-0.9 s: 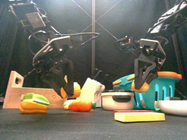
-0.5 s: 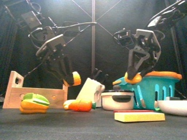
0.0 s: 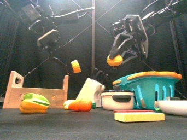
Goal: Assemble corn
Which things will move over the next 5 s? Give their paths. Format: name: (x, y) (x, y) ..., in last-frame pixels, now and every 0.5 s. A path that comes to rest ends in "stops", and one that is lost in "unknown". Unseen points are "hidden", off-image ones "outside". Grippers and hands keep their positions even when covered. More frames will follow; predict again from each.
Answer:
yellow toy corn base half: (74, 67) (74, 66) (73, 64) (73, 63) (78, 60) (86, 59) (92, 59) (95, 58) (95, 59) stops
yellow toy corn tip half: (115, 60) (120, 59) (125, 58) (130, 56) (121, 48) (112, 47) (107, 50) (105, 52) (105, 53) (105, 55) (105, 56)
robot's left gripper: (65, 64) (64, 50) (66, 56) (63, 59) (66, 55) (77, 55) (83, 53) (85, 54) (85, 54) (85, 53) (86, 55)
robot's right gripper: (118, 56) (112, 48) (116, 50) (129, 51) (120, 42) (111, 44) (107, 49) (104, 50) (103, 51) (102, 53) (100, 54)

